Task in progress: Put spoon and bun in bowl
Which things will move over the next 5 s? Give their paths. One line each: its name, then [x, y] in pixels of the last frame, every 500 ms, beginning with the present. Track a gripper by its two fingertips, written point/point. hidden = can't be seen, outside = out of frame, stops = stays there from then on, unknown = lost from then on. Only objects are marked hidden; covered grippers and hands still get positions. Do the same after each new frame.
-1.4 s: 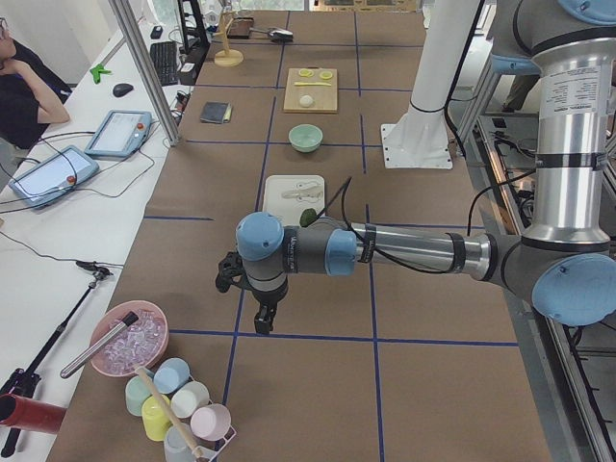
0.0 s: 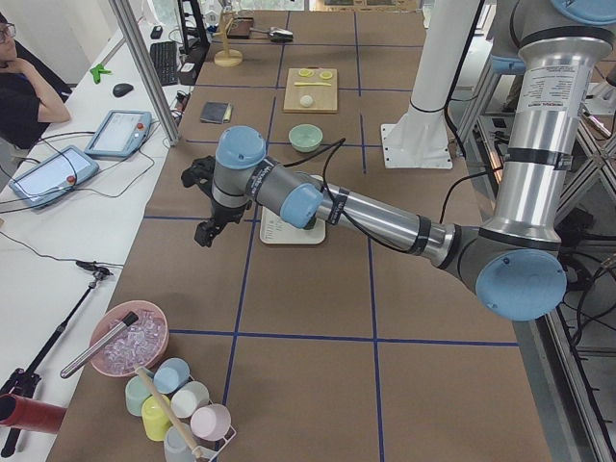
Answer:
white spoon: hidden hidden hidden [301, 193] [301, 193] [301, 193] [301, 193] [301, 192] [299, 179] [298, 166] [300, 154]
robot's left gripper: [207, 242]/[234, 222] [207, 194]/[232, 177] [246, 186]/[260, 167] [281, 188]/[281, 171] [290, 193]/[288, 183] [290, 196]/[289, 186] [295, 197]/[293, 187] [296, 196]/[295, 190] [295, 186]/[294, 183] [286, 161]/[285, 158] [284, 142]/[283, 139]

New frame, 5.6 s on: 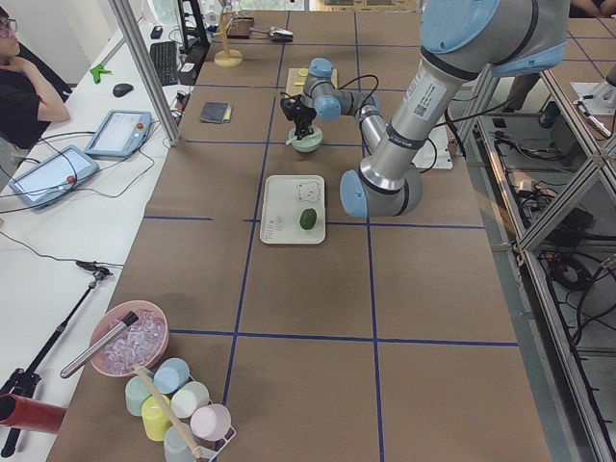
white round bun: hidden hidden hidden [306, 100] [306, 100] [306, 100] [306, 100] [306, 100] [304, 101] [302, 103] [302, 115]
robot's left gripper: [298, 140]/[297, 137] [302, 143]/[298, 128] [280, 156]/[287, 139] [229, 211]/[248, 195] [225, 301]/[243, 273] [250, 332]/[263, 298] [251, 332]/[264, 297] [250, 330]/[263, 296] [249, 330]/[262, 295] [249, 324]/[262, 290] [249, 320]/[262, 287]
robot's right gripper: [293, 2]/outside [294, 2]/outside [295, 10]/[290, 4] [297, 24]/[292, 19] [301, 42]/[298, 37] [306, 75]/[303, 65] [305, 97]/[301, 85] [306, 103]/[303, 94] [305, 102]/[305, 101] [300, 106]/[300, 105] [296, 119]/[296, 118]

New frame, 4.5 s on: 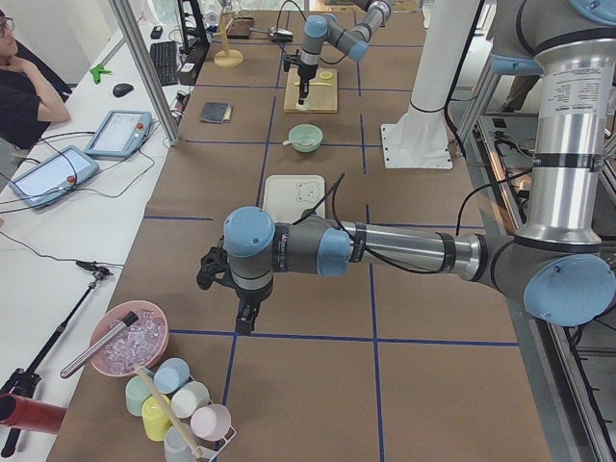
white round bun: [302, 102] [302, 114] [301, 127] [304, 133] [306, 138] stops
robot's left gripper: [249, 325]/[262, 291] [249, 320]/[262, 287] [248, 320]/[262, 286] [248, 321]/[262, 287] [256, 330]/[268, 296] [262, 334]/[273, 299] stops
robot's right gripper: [300, 106]/[300, 105] [296, 118]/[296, 117] [301, 131]/[301, 130] [298, 131]/[299, 120] [276, 98]/[275, 85] [265, 49]/[260, 38] [277, 14]/[271, 4] [299, 5]/outside [307, 6]/outside stops

